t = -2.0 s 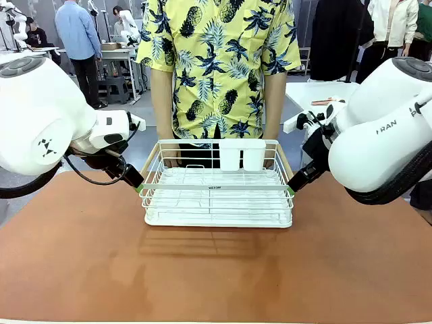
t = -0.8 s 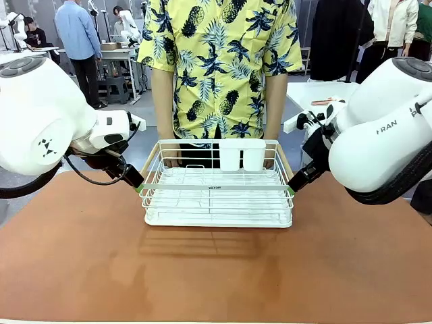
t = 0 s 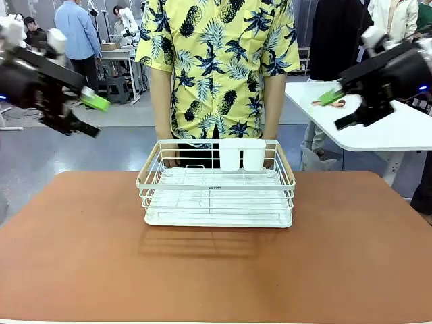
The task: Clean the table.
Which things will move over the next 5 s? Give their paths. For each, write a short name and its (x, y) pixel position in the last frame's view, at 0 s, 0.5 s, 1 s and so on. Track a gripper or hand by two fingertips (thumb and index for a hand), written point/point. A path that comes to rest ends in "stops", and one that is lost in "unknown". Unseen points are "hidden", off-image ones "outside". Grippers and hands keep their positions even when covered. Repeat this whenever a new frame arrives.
pink-handled lint roller: (330, 102) (330, 102) (330, 102) (330, 102) (330, 102) (326, 98) (320, 93) (313, 87) (316, 98) (320, 110) (323, 121)
hand on the left: (178, 163)/(174, 169) (175, 163)/(170, 169) (163, 161)/(159, 168) (158, 161)/(154, 169) (170, 162)/(167, 170) (203, 148)/(200, 156) (246, 123)/(242, 131) (288, 97)/(284, 106) (245, 114)/(241, 122) (203, 130)/(197, 138) (160, 146)/(153, 154)
hand on the right: (263, 162)/(266, 168) (260, 161)/(263, 167) (252, 156)/(255, 163) (244, 149)/(248, 156) (260, 124)/(264, 131) (282, 102)/(287, 107) (300, 89)/(305, 93) (317, 76)/(323, 78) (320, 89)/(322, 95) (322, 102)/(322, 112) (325, 115)/(321, 128)
robot's left gripper: (113, 109)/(106, 133) outside/(11, 132) outside outside stops
robot's right gripper: (337, 127)/(324, 103) (410, 129)/(410, 90) outside outside stops

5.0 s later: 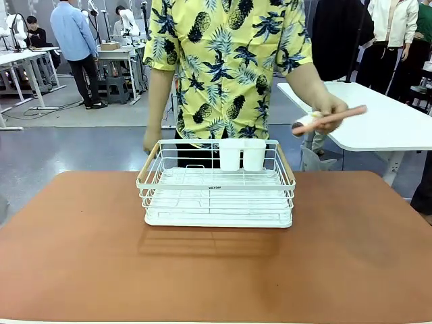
pink-handled lint roller: (323, 121) (330, 134) (330, 132) (327, 131) (329, 130) (333, 130) stops
hand on the left: (160, 146)/(153, 154) (179, 159)/(174, 166) (176, 162)/(171, 168) (168, 160)/(164, 168) (164, 156)/(159, 164) stops
hand on the right: (325, 115)/(321, 128) (334, 127)/(330, 140) (334, 125)/(329, 139) (330, 124)/(324, 138) (332, 123)/(325, 137) (336, 123)/(329, 137) (337, 124)/(329, 138) (337, 125)/(329, 139) (337, 123)/(329, 138) (337, 122)/(330, 138) (311, 155)/(317, 164)
robot's right gripper: outside outside outside outside/(426, 83) (395, 128)/(381, 89) (372, 134)/(360, 97) (360, 142)/(349, 106) (351, 129)/(348, 121) stops

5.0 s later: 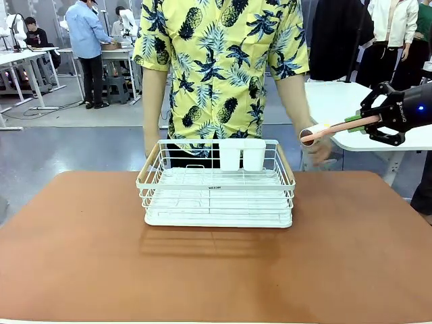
white wire dish rack: (217, 187) (217, 187) (216, 178) (213, 154) (211, 130) (203, 122) (200, 117) (206, 117) (209, 119) (210, 121) (211, 124)
pink-handled lint roller: (333, 129) (333, 129) (333, 129) (333, 129) (333, 129) (328, 129) (315, 137) (288, 156) (274, 168) (267, 175) (261, 183)
hand on the left: (162, 155)/(157, 163) (149, 160)/(140, 170) (165, 155)/(149, 164) (168, 138)/(153, 147) (171, 122)/(157, 130) (163, 117)/(152, 125) (161, 113)/(151, 121) (165, 110)/(157, 120) (169, 111)/(161, 120) (171, 114)/(163, 122) (173, 117)/(165, 124)
hand on the right: (311, 155)/(317, 164) (283, 159)/(292, 171) (271, 162)/(286, 169) (269, 145)/(282, 154) (266, 128)/(279, 138) (250, 117)/(262, 127) (244, 111)/(254, 120) (251, 111)/(259, 120) (254, 113)/(262, 121) (254, 116)/(262, 123) (254, 119)/(263, 124)
robot's right gripper: (351, 129)/(349, 121) (351, 129)/(349, 121) (351, 129)/(349, 121) (351, 129)/(349, 121) (351, 129)/(349, 121) (351, 129)/(349, 121) (330, 129)/(326, 122) (304, 147)/(300, 141) (283, 163)/(279, 158) (281, 167)/(277, 161) (276, 175)/(272, 170)

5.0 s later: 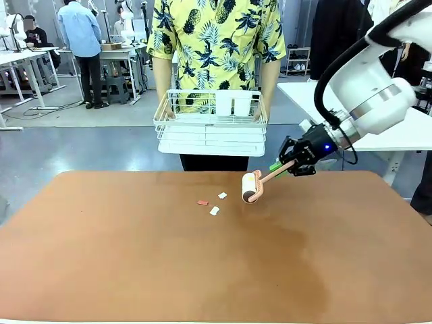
pink-handled lint roller: (261, 183) (253, 187) (246, 191) (247, 193) (241, 194) (229, 195) (213, 196) (201, 197) (198, 197) (200, 194) (206, 179)
robot's right gripper: (276, 175)/(272, 170) (261, 181)/(258, 177) (261, 183)/(257, 179) (262, 185)/(258, 181) (256, 188)/(253, 183) (244, 189)/(240, 185) (229, 192)/(225, 188) (216, 193)/(212, 189) (213, 192)/(209, 188) (215, 189)/(211, 185) (219, 166)/(215, 162)

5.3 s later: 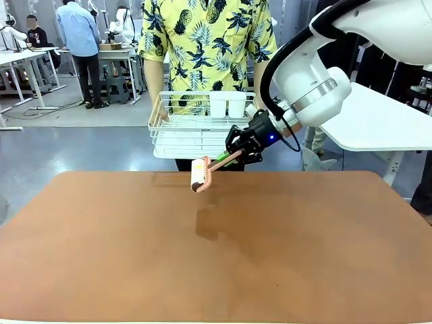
white wire dish rack: (205, 126) (203, 125) (202, 123) (202, 123) (201, 124) (201, 126) (206, 143) (211, 171) (212, 184) stops
pink-handled lint roller: (209, 170) (256, 163) (323, 161) (354, 163) stops
hand on the left: (168, 120)/(159, 127) (165, 118)/(155, 125) (163, 117)/(153, 124) (163, 117)/(153, 125) (163, 118)/(153, 126) (161, 119)/(152, 127) (160, 129)/(151, 137) (153, 147)/(144, 156) (161, 154)/(154, 162) (180, 152)/(176, 157) (191, 155)/(187, 163)
hand on the right: (250, 120)/(258, 126) (247, 118)/(256, 125) (246, 116)/(255, 124) (246, 116)/(255, 124) (245, 117)/(255, 124) (245, 119)/(255, 126) (254, 129)/(265, 137) (269, 150)/(280, 159) (275, 157)/(283, 166) (278, 156)/(282, 163) (275, 157)/(279, 165)
robot's right gripper: (224, 164)/(220, 160) (270, 150)/(265, 148) (332, 146)/(325, 145) (367, 148)/(360, 148) stops

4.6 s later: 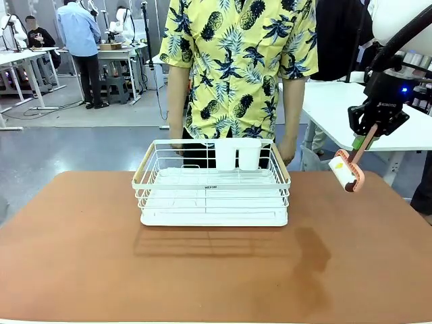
pink-handled lint roller: (350, 163) (350, 163) (350, 163) (349, 160) (350, 164) (351, 161) (348, 170) (343, 182) (341, 189) stops
red paper scrap: hidden hidden hidden hidden (355, 170) (354, 167) (351, 175) (346, 186) (344, 193) stops
hand on the left: (183, 152)/(180, 157) (193, 156)/(189, 164) (173, 153)/(169, 158) (169, 150)/(167, 155) (164, 144)/(159, 149) (172, 149)/(168, 155) (175, 150)/(171, 156) stops
hand on the right: (280, 158)/(283, 165) (273, 157)/(277, 165) (262, 159)/(263, 166) (240, 146)/(243, 154) (240, 144)/(243, 152) (246, 143)/(249, 150) stops
robot's right gripper: (365, 148)/(357, 147) (365, 148)/(357, 147) (365, 148)/(357, 147) (364, 146)/(356, 144) (365, 149)/(359, 145) (364, 147)/(362, 142) (360, 167)/(358, 161) (355, 179)/(353, 173) (352, 183)/(350, 177) (354, 188)/(350, 170) (361, 188)/(354, 161)

